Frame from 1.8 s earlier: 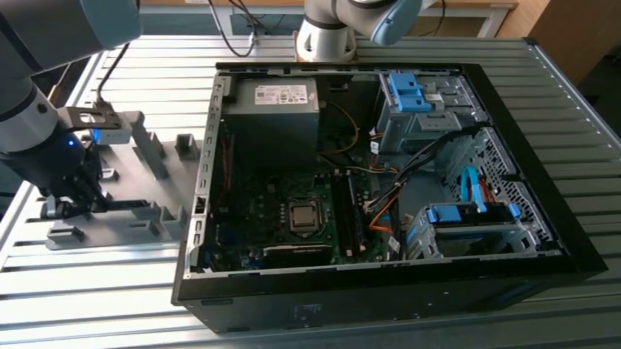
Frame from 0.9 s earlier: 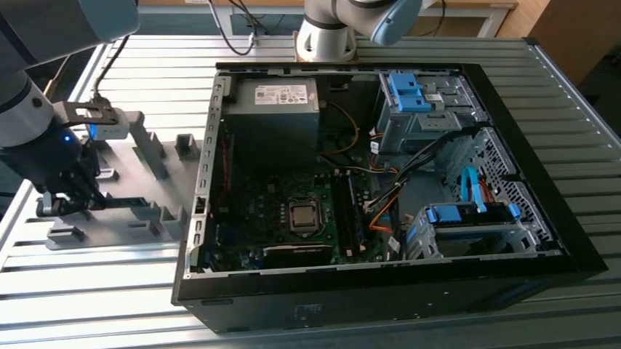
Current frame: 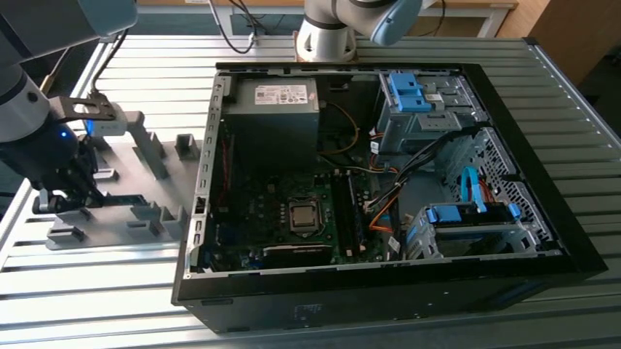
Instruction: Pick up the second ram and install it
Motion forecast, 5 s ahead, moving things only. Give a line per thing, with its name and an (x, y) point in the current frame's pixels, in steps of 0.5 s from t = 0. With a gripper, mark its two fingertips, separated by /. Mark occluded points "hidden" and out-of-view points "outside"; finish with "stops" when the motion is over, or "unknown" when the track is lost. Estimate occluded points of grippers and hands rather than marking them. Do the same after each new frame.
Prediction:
green RAM stick: (98, 202) (98, 201) (97, 201) (96, 199) (95, 199) (95, 199) (95, 198) (94, 197) (90, 194) (84, 187) (80, 183)
gripper: (97, 202)/(96, 204) (97, 202)/(96, 204) (96, 201)/(96, 204) (95, 200)/(95, 202) (95, 199)/(94, 202) (95, 199)/(94, 202) (95, 199)/(94, 202) (94, 198)/(93, 201) (90, 195)/(89, 197) (85, 189)/(84, 191) (80, 184)/(79, 186)

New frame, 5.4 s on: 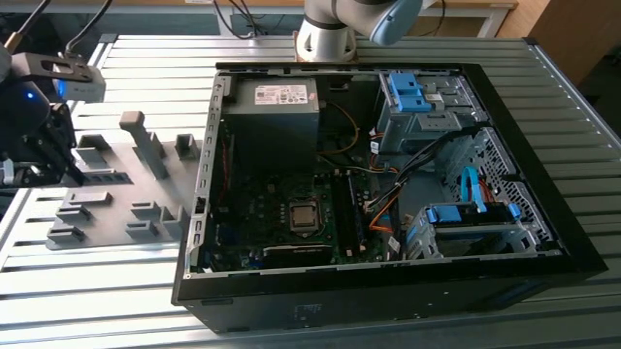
green RAM stick: (78, 180) (74, 177) (71, 173) (66, 167) (60, 161) (55, 155) (48, 147) (40, 140) (32, 132) (25, 124) (18, 116)
gripper: (78, 182)/(77, 184) (76, 179)/(75, 182) (72, 175)/(71, 178) (67, 170)/(66, 173) (62, 165)/(61, 168) (56, 158)/(55, 161) (50, 152)/(48, 154) (43, 144)/(41, 147) (35, 137)/(34, 139) (28, 128)/(26, 131) (21, 122)/(20, 124)

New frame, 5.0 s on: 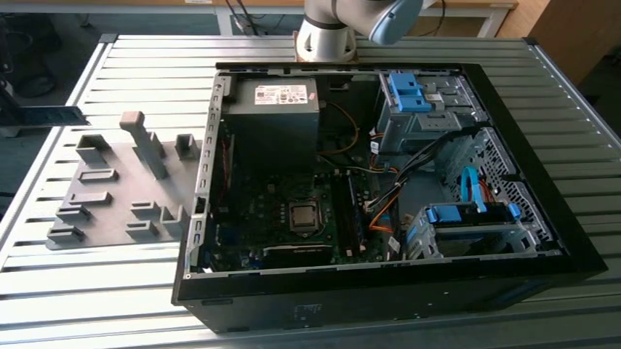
green RAM stick: (18, 116) (16, 115) (18, 114) (23, 114) (34, 114) (45, 114) (56, 113) (65, 113) (73, 113) (81, 113) (90, 113)
gripper: (21, 122)/(20, 124) (19, 119)/(17, 122) (19, 119)/(18, 122) (26, 119)/(24, 122) (45, 119)/(43, 122) (53, 119)/(51, 121) (61, 118)/(60, 121) (69, 118)/(68, 121) (77, 118)/(76, 121) (86, 118)/(85, 121) (93, 118)/(92, 121)

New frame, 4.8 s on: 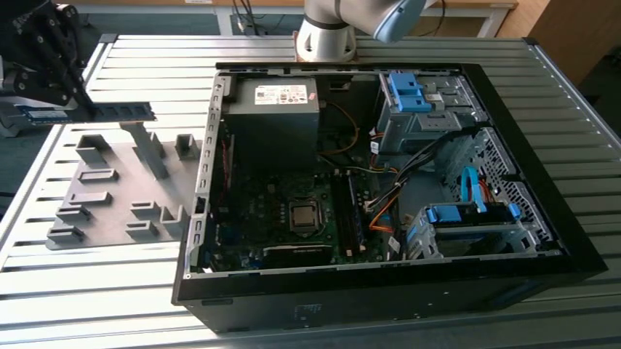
green RAM stick: (86, 113) (95, 112) (103, 112) (110, 112) (117, 112) (125, 112) (132, 111) (140, 111) (146, 111) (151, 111) (156, 111)
gripper: (90, 118)/(89, 121) (98, 118)/(97, 121) (106, 118)/(105, 121) (113, 118)/(112, 121) (120, 118)/(119, 121) (127, 118)/(126, 121) (135, 118)/(134, 120) (142, 118)/(142, 120) (148, 118)/(147, 120) (152, 118)/(151, 120) (158, 118)/(157, 120)

